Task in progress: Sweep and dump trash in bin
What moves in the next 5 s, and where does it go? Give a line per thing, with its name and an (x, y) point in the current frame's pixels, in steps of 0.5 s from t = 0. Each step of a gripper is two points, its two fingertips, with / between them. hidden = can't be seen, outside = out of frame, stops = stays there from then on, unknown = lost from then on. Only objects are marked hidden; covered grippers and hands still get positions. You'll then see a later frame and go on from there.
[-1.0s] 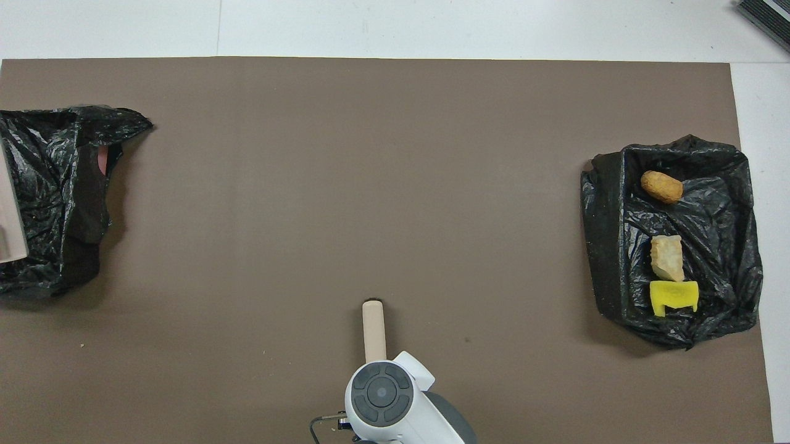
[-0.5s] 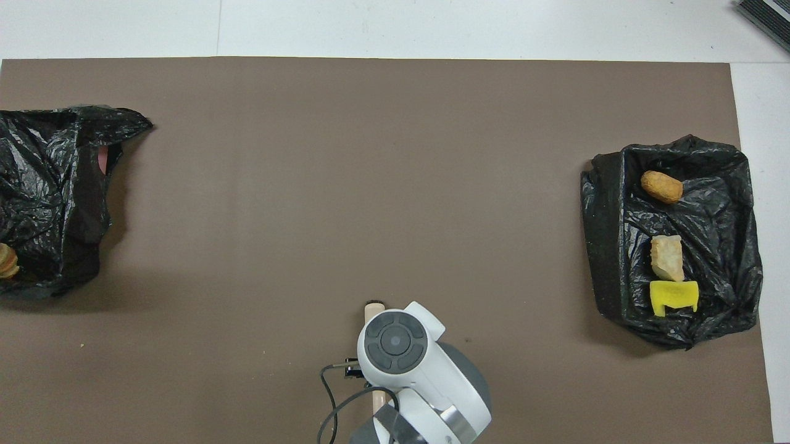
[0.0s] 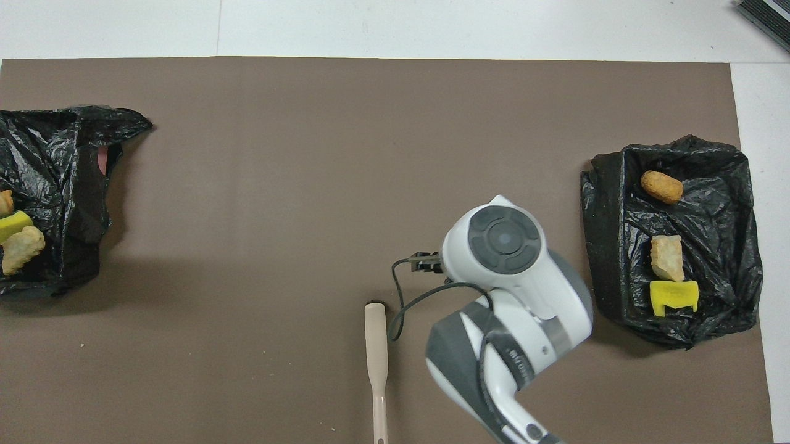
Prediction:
beige dustpan: hidden hidden (7, 200) (139, 173) (240, 156) (304, 160) (354, 172) (366, 186) stops
robot's left gripper: outside outside outside (47, 209)/(39, 193) (192, 212)/(179, 201) (298, 225)/(283, 219) (352, 235)/(337, 233) (370, 243)/(353, 242) (367, 240)/(321, 239) (287, 224)/(233, 219) (175, 211)/(113, 201)
robot's right gripper: (479, 265)/(430, 265) (615, 205)/(559, 209) (746, 233)/(676, 230) (775, 251)/(704, 245) (785, 248)/(712, 247) stops

